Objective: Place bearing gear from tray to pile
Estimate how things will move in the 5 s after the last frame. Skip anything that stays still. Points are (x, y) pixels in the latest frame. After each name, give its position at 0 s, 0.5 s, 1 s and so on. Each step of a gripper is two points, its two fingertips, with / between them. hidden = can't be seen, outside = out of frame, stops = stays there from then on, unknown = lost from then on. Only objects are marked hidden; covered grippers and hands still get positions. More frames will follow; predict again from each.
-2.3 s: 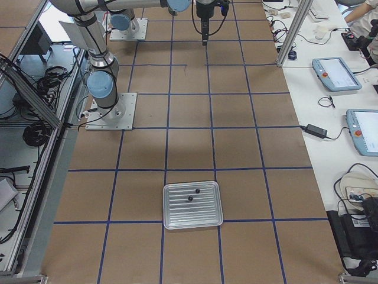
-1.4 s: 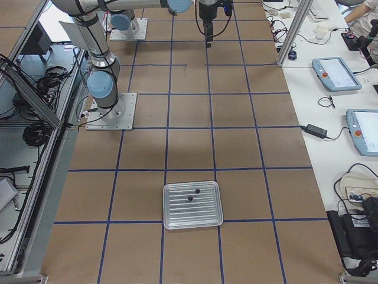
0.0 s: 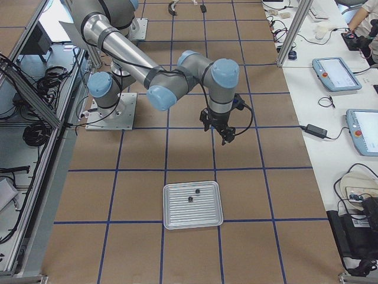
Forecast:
robot's right gripper: (208, 128)/(224, 141) (196, 165)/(212, 178) (198, 180)/(214, 191) (196, 183)/(211, 193) (192, 186)/(207, 195) (191, 188)/(204, 196) (193, 192)/(198, 195) (199, 174)/(205, 178) (209, 115)/(214, 119) (211, 75)/(214, 78) (206, 56)/(208, 59)

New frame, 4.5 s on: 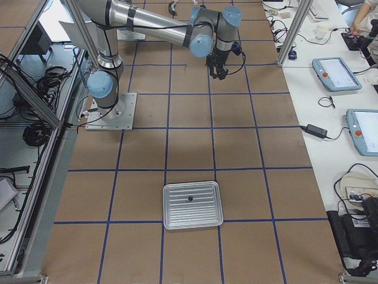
robot's left gripper: outside outside outside outside outside/(199, 3) (202, 16)/(201, 24) (203, 35)/(201, 44) (202, 45)/(200, 54) (200, 49)/(197, 57) (199, 51)/(197, 57) (198, 53)/(197, 57)
robot's right gripper: (211, 76)/(215, 80) (207, 56)/(208, 60) (204, 54)/(205, 57) (209, 51)/(213, 59) (217, 71)/(225, 83) (216, 119)/(229, 131) (201, 164)/(216, 177) (190, 184)/(205, 197) (187, 191)/(201, 203) (186, 193)/(198, 203) (187, 197)/(193, 202)

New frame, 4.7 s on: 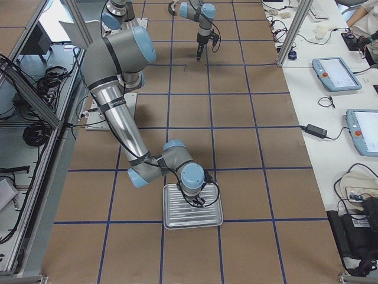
small black bearing gear: (198, 58) (203, 46) (208, 34) (212, 25) hidden hidden hidden hidden hidden hidden hidden
small black bearing gear: hidden hidden hidden hidden hidden (206, 99) (205, 83) (203, 67) (203, 58) stops
robot's left gripper: (199, 52)/(197, 57) (199, 53)/(198, 55) (206, 39)/(205, 41) (210, 8)/(209, 10) outside outside/(188, 1) (187, 2)/(188, 3) outside/(190, 2) outside (209, 7)/(208, 14) (208, 25)/(207, 33)
robot's right gripper: (185, 194)/(195, 203) (188, 198)/(191, 201) (192, 190)/(196, 194) (196, 164)/(200, 168) (202, 125)/(205, 128) (204, 88)/(206, 91) (201, 65)/(202, 68) (201, 56)/(201, 59) (201, 53)/(202, 58) (207, 39)/(210, 50) (212, 32)/(215, 43)

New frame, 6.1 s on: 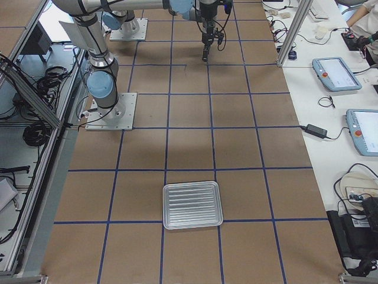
robot's left gripper: (206, 52)/(204, 59) (204, 52)/(202, 58) (203, 53)/(201, 58) (203, 54)/(202, 58) (203, 55)/(202, 57) (208, 36)/(207, 38) (209, 6)/(209, 7) outside outside (188, 1)/(188, 2) (188, 3)/(188, 4)

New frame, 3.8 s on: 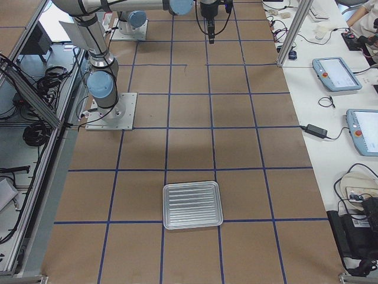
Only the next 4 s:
robot's left gripper: outside outside/(189, 1) (188, 3)/(188, 4) (188, 3)/(188, 5) outside/(189, 4) outside outside outside outside

